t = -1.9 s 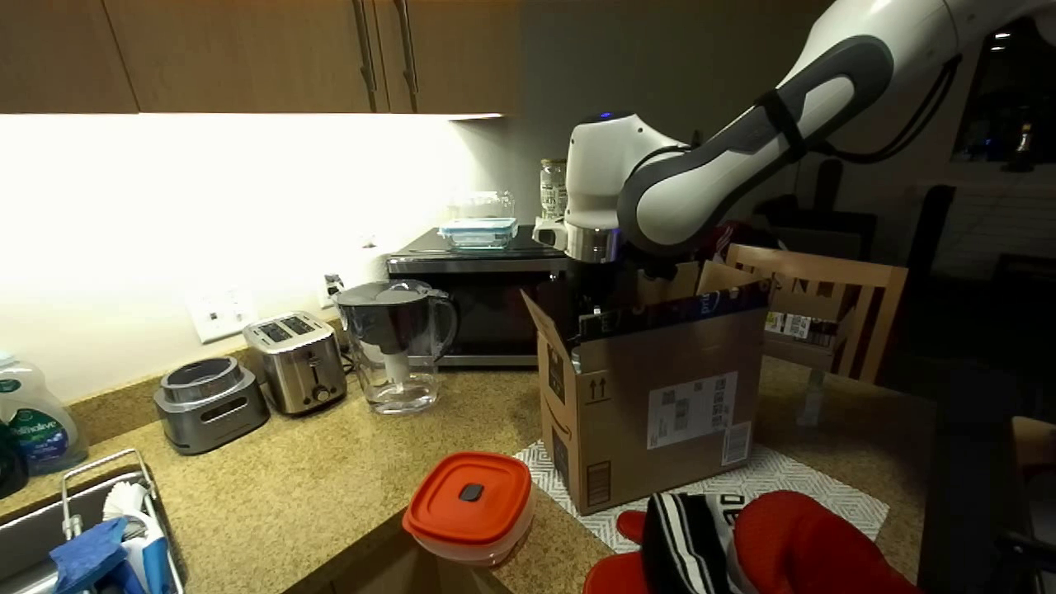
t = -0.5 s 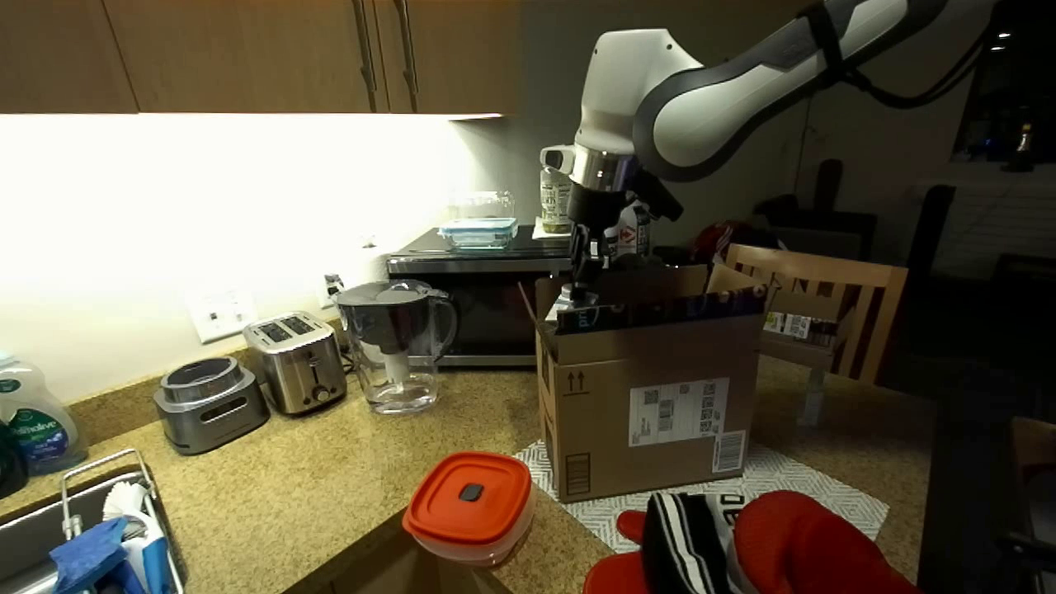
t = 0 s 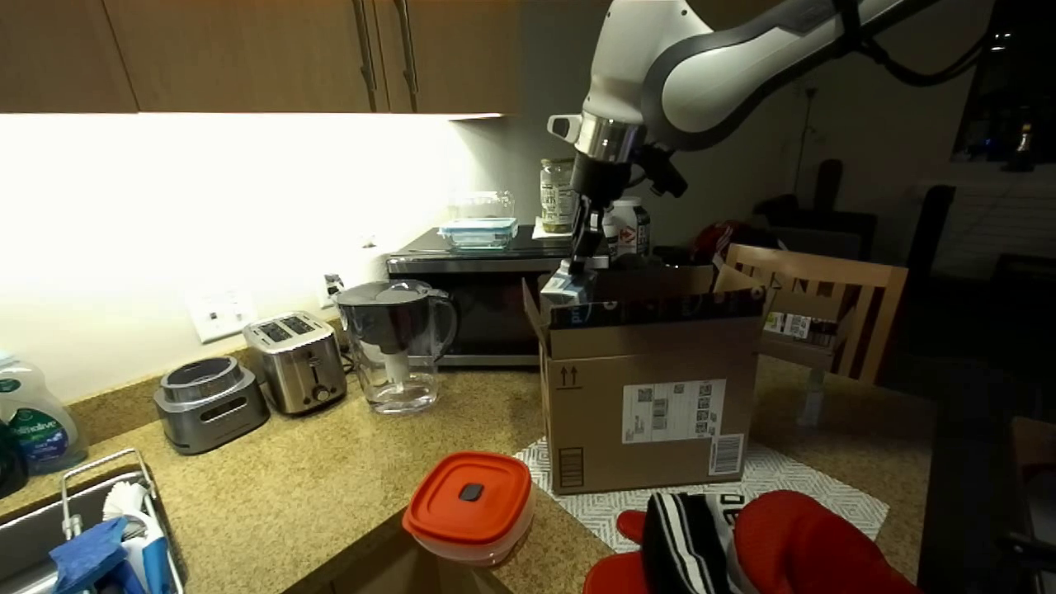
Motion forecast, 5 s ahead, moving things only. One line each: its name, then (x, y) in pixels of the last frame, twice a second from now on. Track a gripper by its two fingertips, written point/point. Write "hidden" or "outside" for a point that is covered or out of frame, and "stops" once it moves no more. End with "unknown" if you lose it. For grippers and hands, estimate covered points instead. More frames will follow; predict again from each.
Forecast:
oat milk carton: (569, 323) (565, 302) (565, 282) (568, 260) (573, 235) (579, 215) (587, 206) (608, 215) (628, 222) (650, 236) (671, 260)
black robot gripper: (574, 266)/(581, 269) (570, 239)/(576, 243) (572, 217)/(579, 221) (578, 194)/(585, 197) (588, 167)/(596, 171) (597, 148)/(607, 152) (608, 142)/(619, 145) (628, 155)/(640, 158) (647, 166)/(659, 169) (665, 183)/(678, 185) (685, 208)/(697, 210)

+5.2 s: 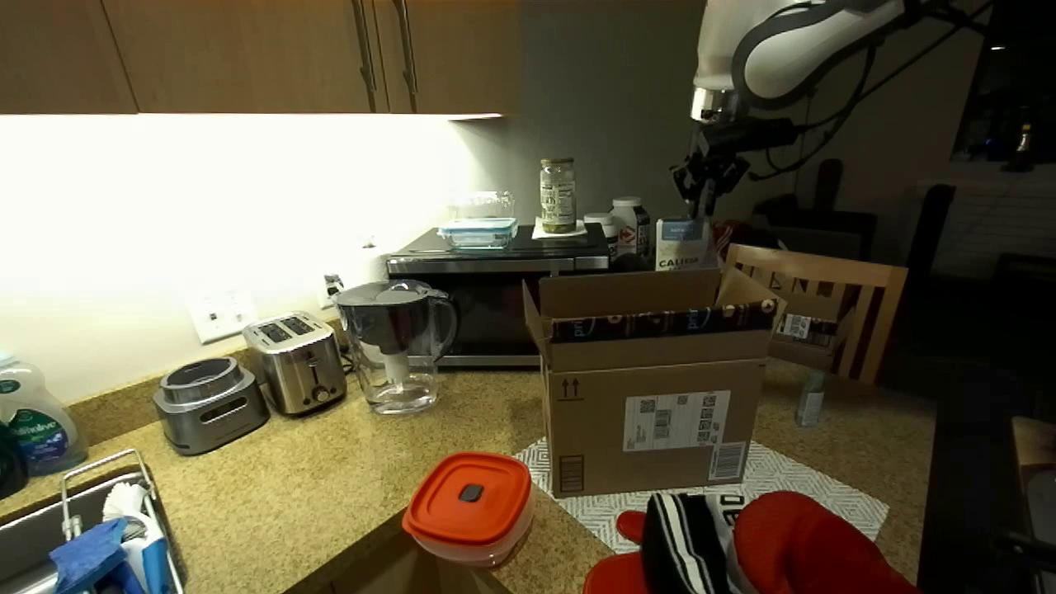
oat milk carton: (680, 269) (695, 283) (700, 297) hidden hidden hidden hidden hidden hidden hidden hidden
black robot gripper: (693, 218)/(705, 219) (708, 234)/(720, 235) (713, 249)/(724, 251) (711, 278)/(723, 280) (712, 300)/(724, 302) (718, 320)/(729, 321) (714, 323)/(741, 326) (697, 317)/(737, 321) (672, 292)/(714, 297) (664, 235)/(705, 236) (668, 213)/(708, 210)

